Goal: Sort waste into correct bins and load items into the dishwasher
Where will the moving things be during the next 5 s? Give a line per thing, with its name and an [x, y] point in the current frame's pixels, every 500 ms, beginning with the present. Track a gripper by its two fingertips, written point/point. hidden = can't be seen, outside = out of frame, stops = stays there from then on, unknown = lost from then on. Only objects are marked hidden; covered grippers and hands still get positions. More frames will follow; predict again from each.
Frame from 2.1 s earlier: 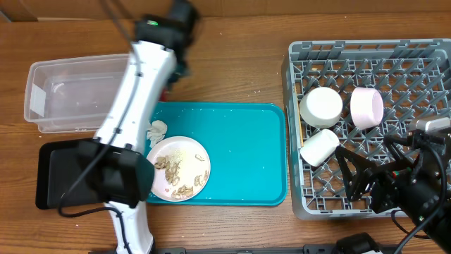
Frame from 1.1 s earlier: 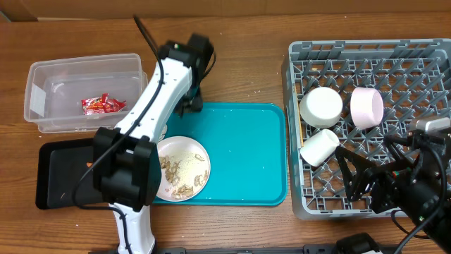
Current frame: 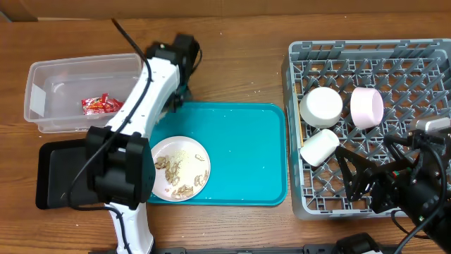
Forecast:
red candy wrapper: [103, 104] [103, 104] hidden [85, 105] stops
crumpled white napkin: [164, 109] [147, 96] [130, 96] [131, 94] [131, 94] [131, 94] [131, 94] [131, 94] hidden hidden hidden
pink plate: [177, 169] [177, 169] [177, 169] [177, 169] [177, 169] [174, 165] [173, 155] [168, 149] [136, 147] [107, 144] [104, 147]
rice and peanut scraps: [181, 173] [181, 173] [181, 173] [181, 173] [181, 173] [180, 171] [178, 161] [172, 155] [141, 153] [113, 154] [109, 167]
robot's left gripper: [166, 107]/[166, 107] [121, 91]/[131, 85] [143, 96]/[167, 90] [197, 154]/[213, 151] [198, 157]/[210, 155] [200, 152]/[205, 151] [200, 150]/[200, 150] [201, 140]/[201, 140] [161, 131]/[161, 131] [129, 112]/[129, 111] [126, 117]/[126, 117]

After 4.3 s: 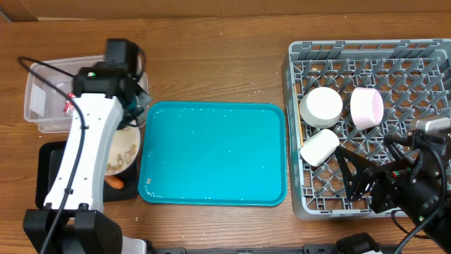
pink plate: [108, 143] [105, 146] [102, 149] [100, 152] [101, 153] [100, 153] [102, 154] [102, 117] [181, 82] [269, 71] [286, 70]
rice and peanut scraps: [114, 150] [110, 162] [106, 174] [103, 183] [101, 183] [101, 183] stops
orange carrot: [105, 176] [105, 176] [105, 176] [105, 176] hidden hidden hidden [111, 167] stops
robot's left gripper: [130, 112]/[130, 112] [131, 116]/[131, 116] [114, 129]/[114, 128] [108, 131]/[108, 131] [109, 138]/[109, 138] [106, 138]/[106, 138] [108, 136]/[108, 135] [107, 123]/[107, 122] [177, 89]/[177, 89] [296, 71]/[296, 71] [304, 75]/[305, 75]

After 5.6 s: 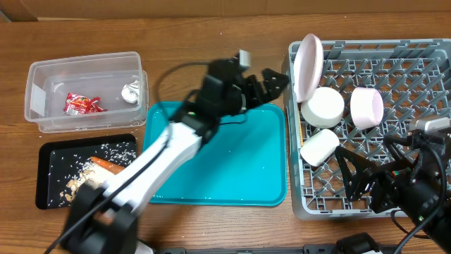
robot's left gripper: [261, 91]/[285, 78] [161, 106]/[202, 98] [129, 123]/[175, 116] [137, 120]/[181, 113] [148, 119]/[189, 114] [156, 121]/[194, 118] [160, 124]/[197, 122] [131, 107]/[174, 98] [96, 153]/[136, 142] [114, 157]/[147, 147] [113, 156]/[146, 146]
robot's right gripper: [334, 148]/[381, 137] [334, 149]/[381, 137] [334, 149]/[381, 137] [347, 142]/[398, 130] [308, 152]/[346, 142] [302, 155]/[337, 145] stops

